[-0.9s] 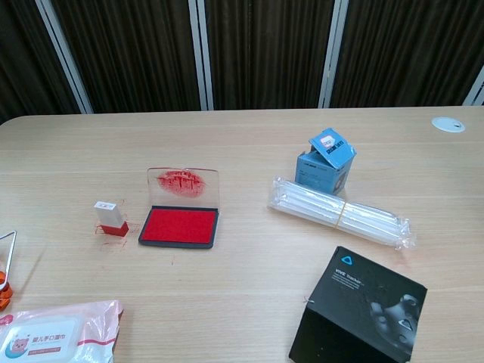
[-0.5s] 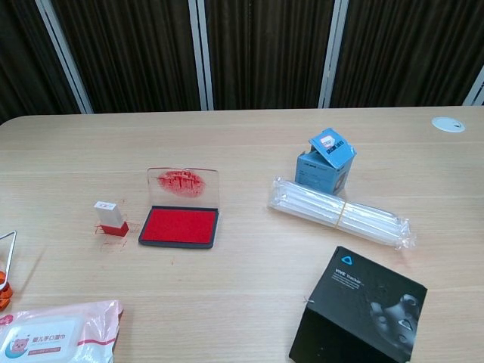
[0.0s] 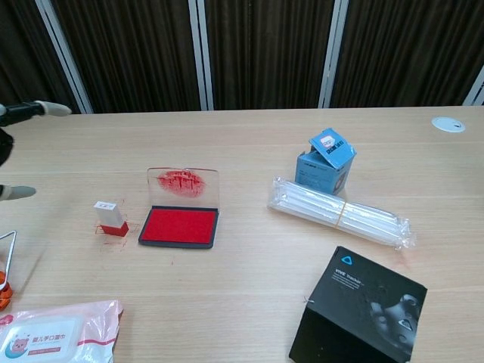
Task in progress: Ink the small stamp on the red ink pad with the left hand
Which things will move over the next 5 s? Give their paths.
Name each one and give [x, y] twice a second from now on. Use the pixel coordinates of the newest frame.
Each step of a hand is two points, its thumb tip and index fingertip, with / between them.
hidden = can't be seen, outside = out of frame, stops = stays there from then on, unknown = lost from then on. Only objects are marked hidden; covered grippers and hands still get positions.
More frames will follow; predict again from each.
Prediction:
small white stamp with red base: [112, 219] [112, 219] [112, 219] [112, 219] [111, 219] [113, 211] [145, 191] [164, 205] [166, 213] [169, 215] [162, 193]
left robot hand: [36, 191]/[71, 112] [80, 202]/[108, 161] [103, 211]/[125, 186] [105, 215]/[124, 195] [108, 215]/[117, 204] [114, 206]/[117, 198] [144, 182]/[147, 173] [167, 197]/[167, 188] [169, 205]/[169, 197] [174, 209]/[173, 201] [165, 184]/[164, 175]

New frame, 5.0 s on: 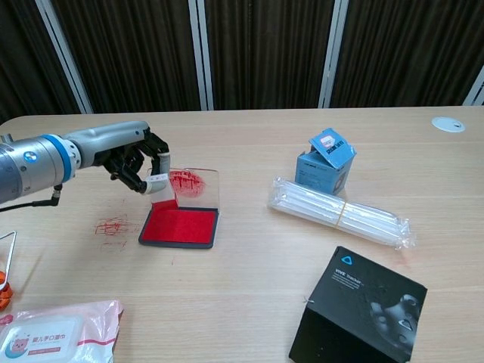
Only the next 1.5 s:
small white stamp with red base: [162, 193] [113, 196] [98, 207] [100, 214]
left robot hand: [165, 184]/[164, 175] [116, 186]/[115, 179] [98, 198]/[99, 191] [98, 213]/[109, 194]

